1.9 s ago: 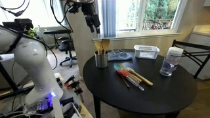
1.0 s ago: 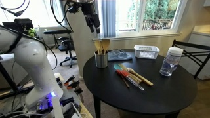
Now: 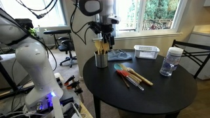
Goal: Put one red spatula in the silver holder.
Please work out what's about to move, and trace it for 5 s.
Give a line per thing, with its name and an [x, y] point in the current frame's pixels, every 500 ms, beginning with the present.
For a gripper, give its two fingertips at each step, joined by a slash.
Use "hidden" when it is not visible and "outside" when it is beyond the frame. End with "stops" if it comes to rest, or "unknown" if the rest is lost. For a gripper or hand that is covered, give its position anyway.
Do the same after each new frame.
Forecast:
gripper: [111, 49]/[106, 44] [118, 56]/[114, 49] [125, 65]/[124, 58] [131, 70]/[133, 64] [129, 70]/[131, 64] [127, 72]/[129, 66] [127, 72]/[129, 66] [125, 77]/[130, 72] [125, 79]/[131, 75] [123, 82]/[130, 78] [123, 83]/[130, 79]

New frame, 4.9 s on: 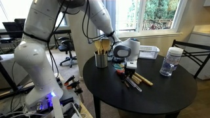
small red spatula with clear handle: [125, 78] [125, 78] [124, 78] [124, 78] [124, 78] [123, 78] [121, 78] stops
thin dark brown utensil: [124, 80] [124, 80] [124, 80] [124, 80] [124, 80] [121, 80] [118, 80] stops
gripper: [123, 83]/[130, 79] [124, 83]/[130, 80] [125, 81]/[128, 80] [123, 79]/[130, 76] [124, 79]/[129, 77] [125, 79]/[127, 78] [126, 78]/[126, 78] [125, 78]/[127, 77] [122, 81]/[128, 78] [122, 82]/[129, 79] [125, 81]/[127, 80]

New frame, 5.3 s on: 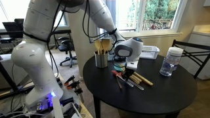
large red spatula with clear handle: [130, 80] [129, 80] [126, 77] [124, 76] stops
small red spatula with clear handle: [121, 78] [120, 78] [116, 77] [114, 76] stops
thin dark brown utensil: [118, 81] [117, 80] [114, 79] stops
gripper: [126, 80]/[127, 80] [124, 80]/[127, 79] [118, 79]/[124, 76] [115, 78]/[122, 75] [118, 78]/[125, 75] [118, 79]/[125, 76] [122, 78]/[129, 75] [123, 79]/[129, 75] [123, 80]/[129, 76] [125, 79]/[128, 77] [126, 78]/[128, 77]

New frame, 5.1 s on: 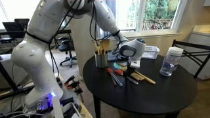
large red spatula with clear handle: [125, 76] [124, 70] [123, 64] [121, 60] [121, 56] [119, 51] [118, 45] [115, 39] [110, 37] [106, 38] [104, 38]
gripper: [126, 78]/[128, 77] [125, 72]/[127, 71] [124, 66]/[125, 64] [122, 62]/[124, 61] [122, 59]/[124, 58] [120, 53]/[122, 52] [118, 46]/[120, 45] [114, 42]/[116, 41] [109, 40]/[111, 39] [107, 40]/[109, 39] [107, 42]/[109, 41]

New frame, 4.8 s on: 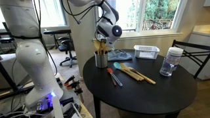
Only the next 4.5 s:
large red spatula with clear handle: [105, 38] [103, 38] [101, 38] [99, 38] [97, 39] [98, 42] [99, 43] [99, 45] [100, 48] [100, 50]
gripper: [107, 41]/[109, 40] [106, 42]/[108, 40] [104, 40]/[106, 39] [99, 42]/[102, 41] [98, 46]/[101, 45] [100, 45]/[102, 45] [101, 45]/[104, 45] [100, 46]/[105, 45] stops

